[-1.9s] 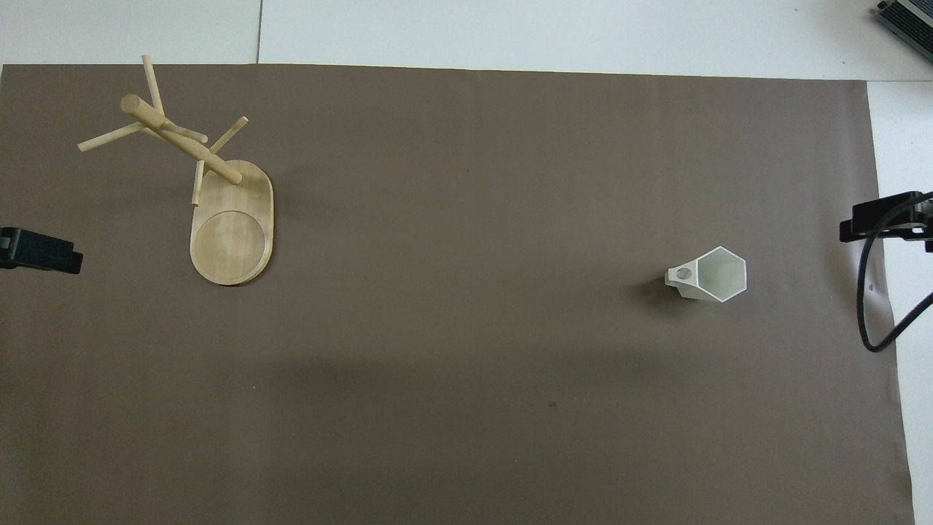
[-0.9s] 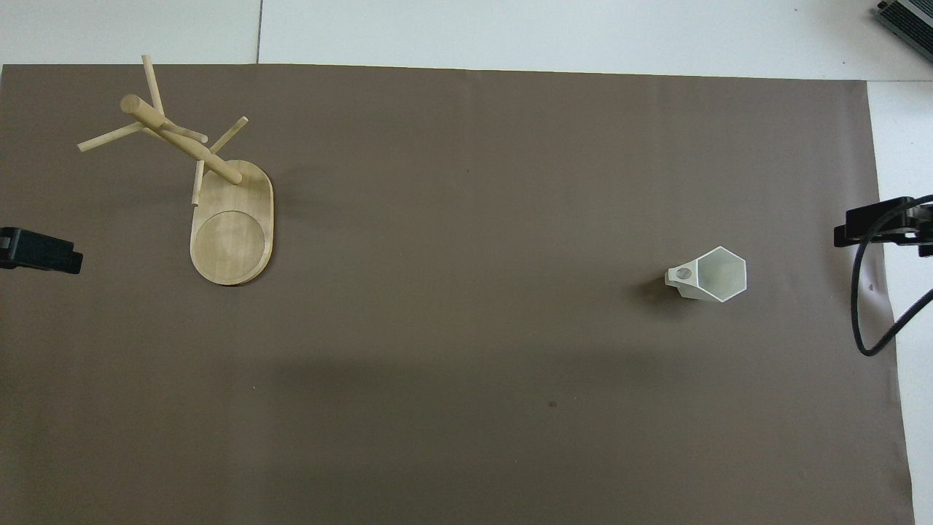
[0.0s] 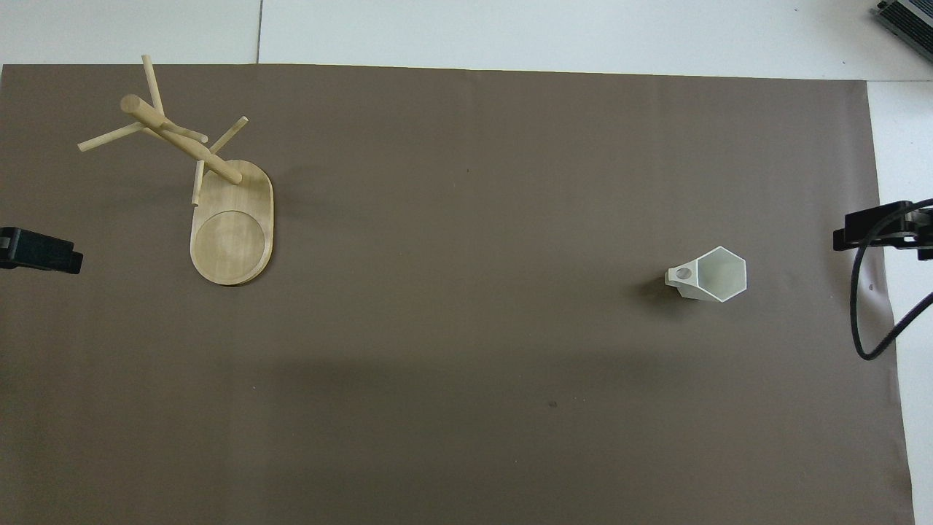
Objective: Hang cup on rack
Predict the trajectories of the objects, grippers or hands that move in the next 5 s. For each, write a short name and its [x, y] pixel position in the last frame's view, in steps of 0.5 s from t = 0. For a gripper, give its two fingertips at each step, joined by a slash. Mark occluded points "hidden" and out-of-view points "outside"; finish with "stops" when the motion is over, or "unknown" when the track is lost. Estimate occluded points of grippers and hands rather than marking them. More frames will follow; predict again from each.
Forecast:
robot's right gripper: [919, 250]/[840, 241] [902, 264]/[826, 256] [853, 281]/[785, 277] [829, 267]/[766, 268] [803, 266]/[745, 265] [785, 269]/[730, 267] [776, 272]/[723, 269] [773, 274]/[720, 270] [772, 275]/[719, 270] [764, 276]/[713, 267] [755, 275]/[717, 269]

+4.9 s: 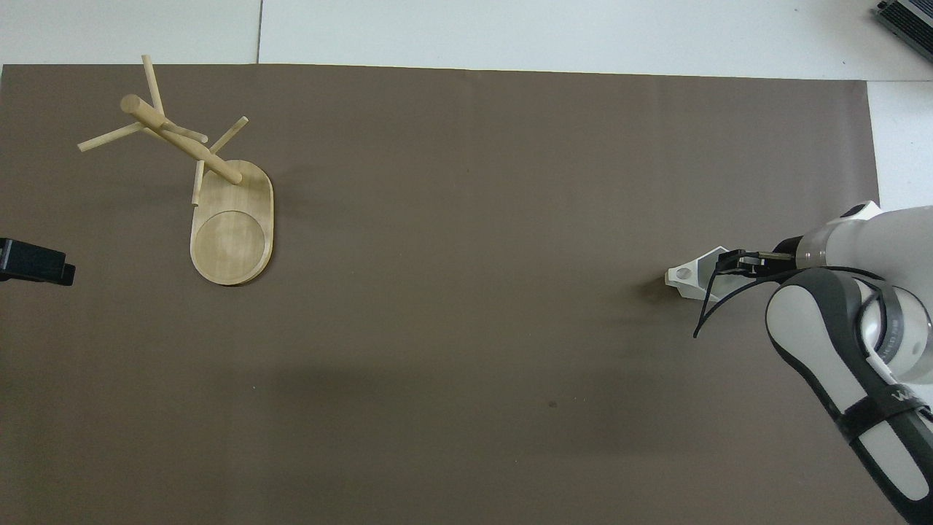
white hexagonal cup: [709, 276] [709, 275] [712, 267] [710, 254] [689, 237] [565, 221] [409, 207] [353, 216] [319, 236] [305, 244] [303, 245]
robot's left gripper: [60, 275]/outside [63, 275]/outside [67, 269]/outside [102, 244]/[36, 301] [132, 241]/[88, 317] [155, 241]/[137, 322] [193, 203]/[197, 285] [235, 176]/[246, 259] [258, 193]/[263, 275] [255, 195]/[259, 282] [275, 198]/[278, 286]
robot's right gripper: [758, 275]/[715, 268] [737, 273]/[729, 272] [736, 270]/[734, 269] [739, 251]/[737, 250] [644, 221]/[642, 221] [530, 215]/[527, 214] [429, 205]/[427, 204] [365, 245]/[362, 244] [358, 246]/[355, 245] stops

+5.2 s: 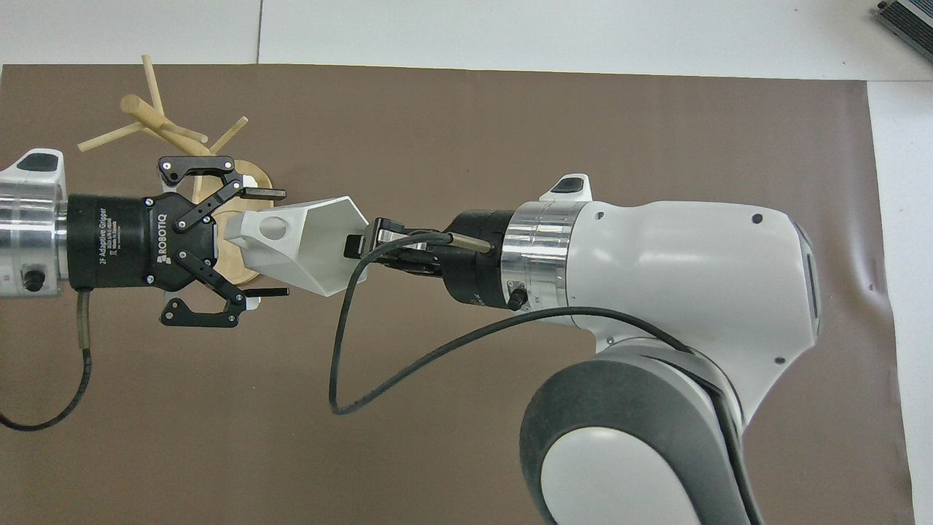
white hexagonal cup: [302, 245] [302, 245] [302, 245] [302, 245] [306, 240] [301, 230] [294, 221] [258, 177] [254, 163] [244, 153] [239, 147]
robot's left gripper: [281, 198]/[284, 287] [284, 199]/[286, 284] [289, 209]/[290, 279] [289, 209]/[291, 279] [288, 207]/[290, 278] [279, 199]/[285, 265] [244, 186]/[266, 240] [229, 188]/[264, 221] [228, 179]/[267, 202] [216, 170]/[257, 189] [214, 166]/[256, 183]
robot's right gripper: [355, 248]/[352, 247] [355, 248]/[352, 247] [356, 247]/[353, 246] [372, 252]/[339, 242] [403, 244]/[365, 233] [511, 231]/[456, 206] [666, 221]/[604, 208] [810, 235]/[740, 221] [875, 238]/[801, 226] [915, 247]/[833, 233] outside/[850, 224]

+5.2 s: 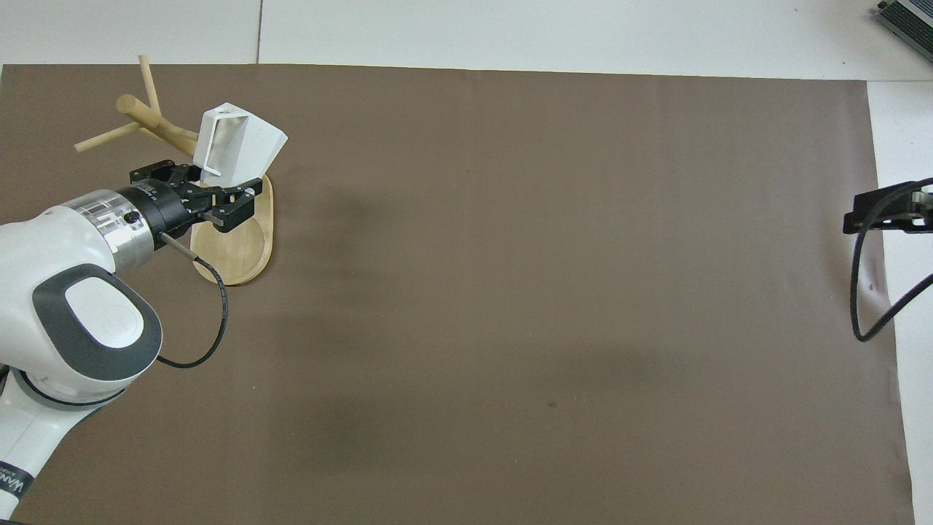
white hexagonal cup: [238, 146] [233, 142] [229, 140] [239, 142] [251, 145] [241, 146] [236, 149] [230, 151] [205, 155] [198, 156] [205, 148]
robot's left gripper: [214, 165]/[255, 182] [209, 163]/[251, 179] [207, 162]/[249, 177] [223, 164]/[265, 180] [231, 168]/[272, 180] [219, 167]/[260, 177] [218, 175]/[258, 182] [200, 180]/[240, 185] [182, 184]/[222, 188] [176, 184]/[218, 190] [176, 182]/[231, 207]

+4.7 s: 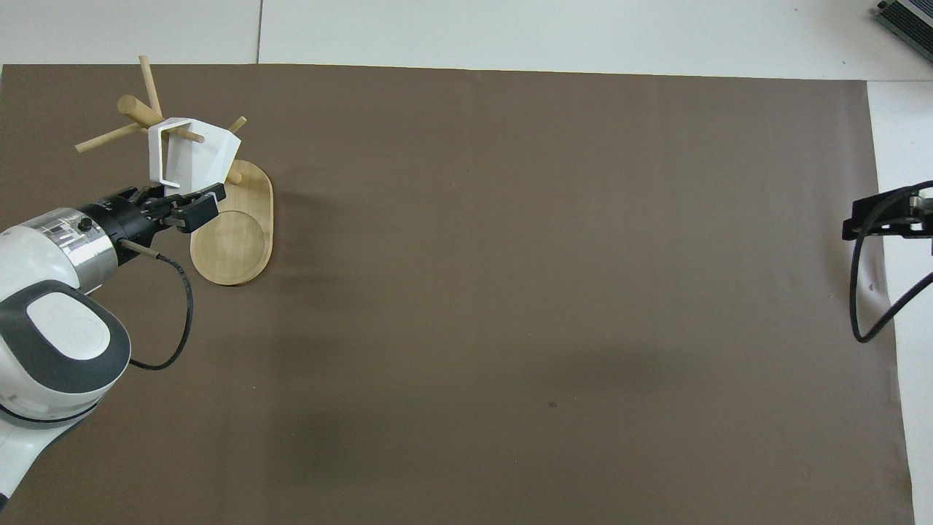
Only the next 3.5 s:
white hexagonal cup: [195, 156] [210, 144] stops
robot's left gripper: [170, 185]/[221, 194] [185, 181]/[235, 219] [174, 201]/[193, 268] [125, 204]/[114, 280] [112, 244]/[45, 281] [98, 276]/[14, 285] [107, 250]/[23, 249] [112, 248]/[31, 250]

